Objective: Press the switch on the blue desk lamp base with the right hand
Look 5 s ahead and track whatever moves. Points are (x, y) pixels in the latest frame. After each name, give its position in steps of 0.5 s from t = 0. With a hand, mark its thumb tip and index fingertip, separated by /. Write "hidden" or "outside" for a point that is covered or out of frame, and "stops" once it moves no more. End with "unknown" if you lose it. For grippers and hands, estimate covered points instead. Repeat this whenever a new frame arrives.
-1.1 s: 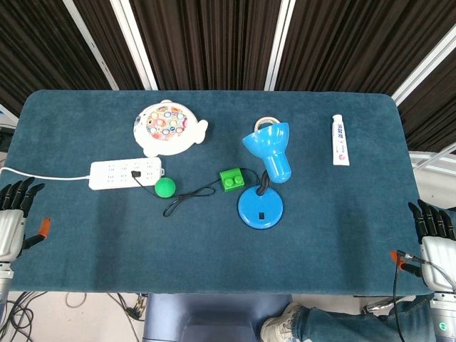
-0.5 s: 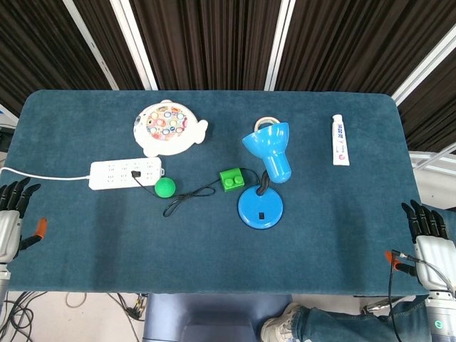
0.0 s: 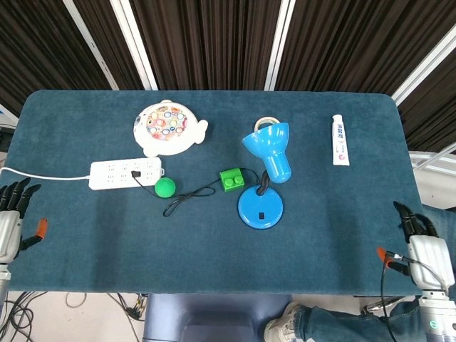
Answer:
right robot hand: (379, 249)/(395, 202) (341, 243)/(340, 202) (298, 230)/(289, 202) (279, 234)/(267, 209) (274, 238)/(261, 214) (272, 240)/(260, 214) (274, 239)/(260, 215) (275, 242)/(261, 215) (278, 243)/(266, 214) (306, 239)/(302, 204) (365, 245)/(369, 198)

